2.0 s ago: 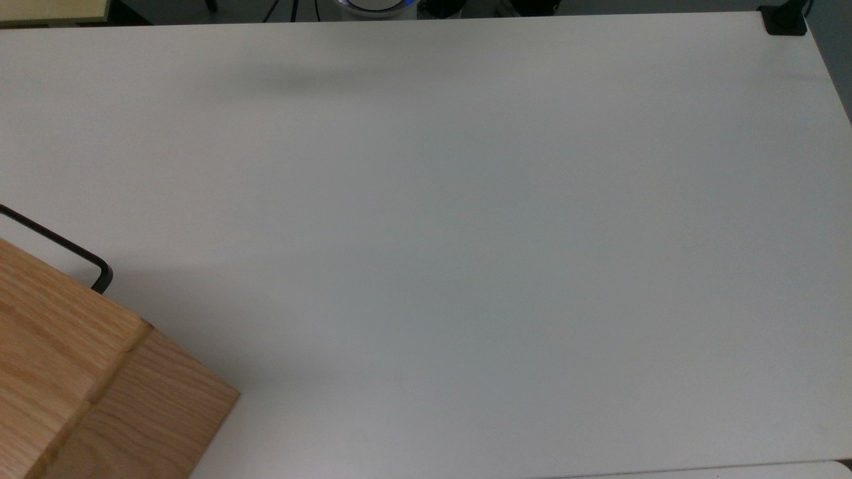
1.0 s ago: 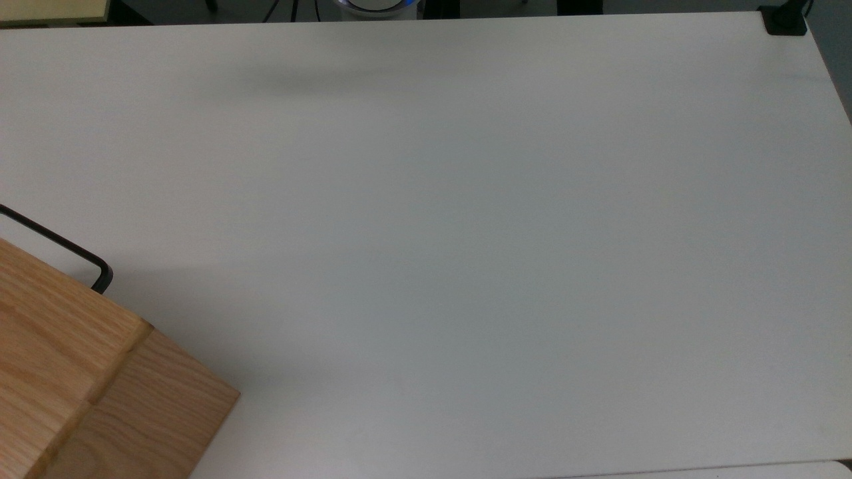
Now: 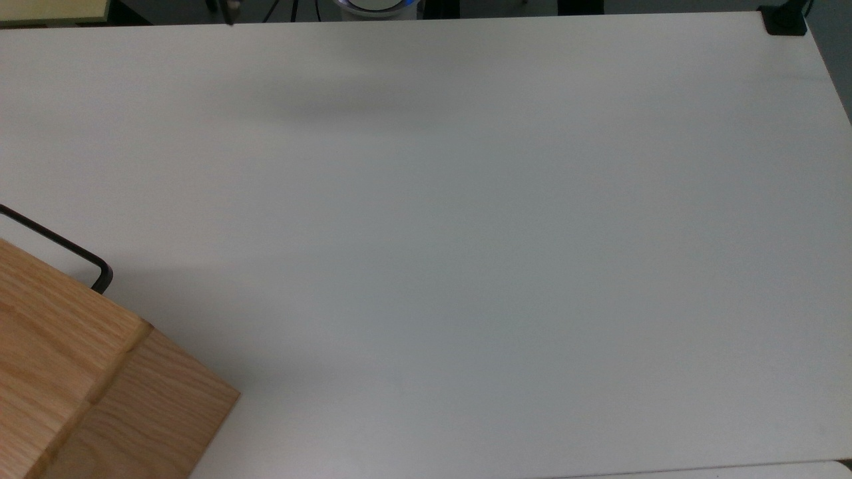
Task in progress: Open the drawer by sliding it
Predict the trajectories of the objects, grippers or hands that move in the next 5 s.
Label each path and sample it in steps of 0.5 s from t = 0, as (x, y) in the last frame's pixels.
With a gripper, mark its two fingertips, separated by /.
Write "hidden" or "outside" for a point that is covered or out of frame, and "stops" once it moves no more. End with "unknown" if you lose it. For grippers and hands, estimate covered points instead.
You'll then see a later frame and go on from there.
gripper: outside/(232, 22) (192, 81)/(224, 132) (148, 131)/(121, 178) (107, 184)/(62, 221) (96, 194)/(45, 227) (89, 209)/(35, 239) (84, 224)/(48, 244) (68, 230)/(49, 241) (55, 231)/(52, 233) (75, 223)/(40, 242) (78, 225)/(42, 245)

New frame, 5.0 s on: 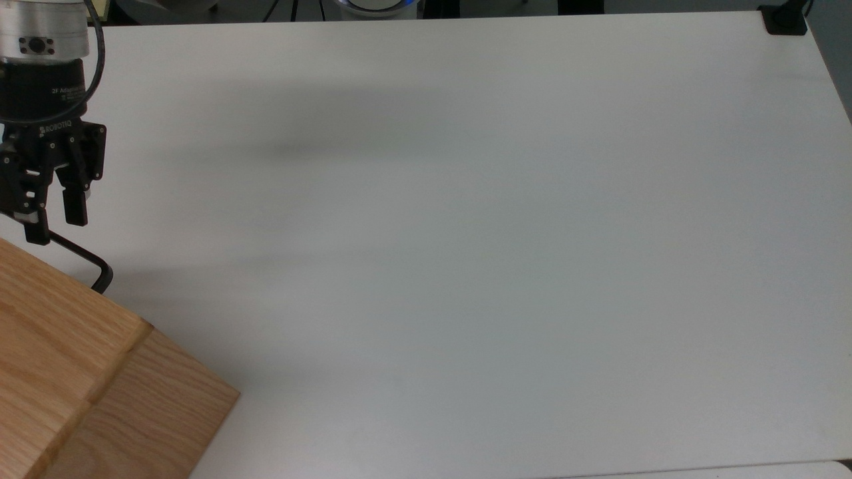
wooden drawer with black handle: (40, 349) (40, 349) (40, 349) (41, 347) (42, 345) (46, 337) (57, 317) (74, 285) (92, 253) (106, 230) (115, 216)
gripper: (78, 224)/(41, 244) (75, 228)/(46, 244) (77, 234)/(52, 248) (68, 243)/(57, 250) (67, 243)/(56, 249) (73, 233)/(64, 240) (87, 215)/(79, 222) (112, 185)/(105, 193) (143, 149)/(138, 158) (157, 130)/(154, 139) (169, 113)/(166, 122)

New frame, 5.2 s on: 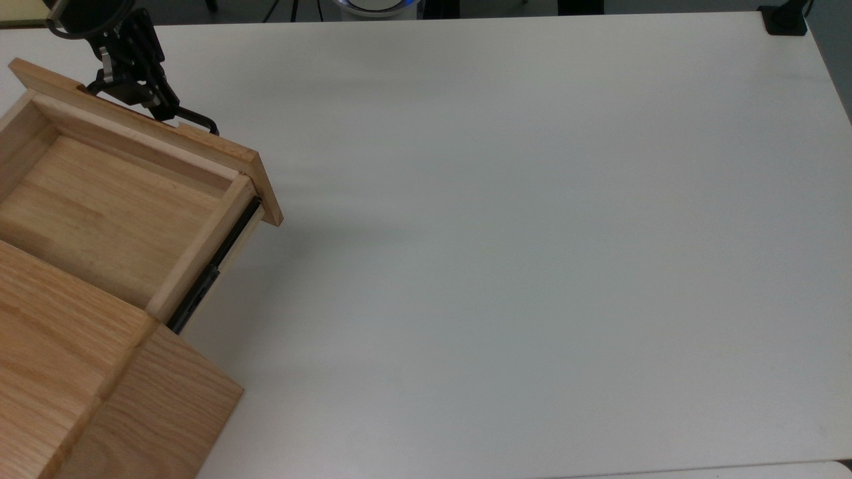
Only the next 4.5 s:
wooden drawer with black handle: (119, 210) (128, 201) (139, 196) stops
wooden cabinet: (83, 387) (90, 386) (104, 384) stops
gripper: (173, 107)/(171, 117) (182, 93)/(181, 103) (191, 83)/(191, 93) (192, 82)/(193, 92) (214, 63)/(233, 103) (205, 60)/(235, 98) (214, 63)/(265, 95) (232, 47)/(300, 70) (240, 34)/(313, 51) (222, 31)/(296, 44)

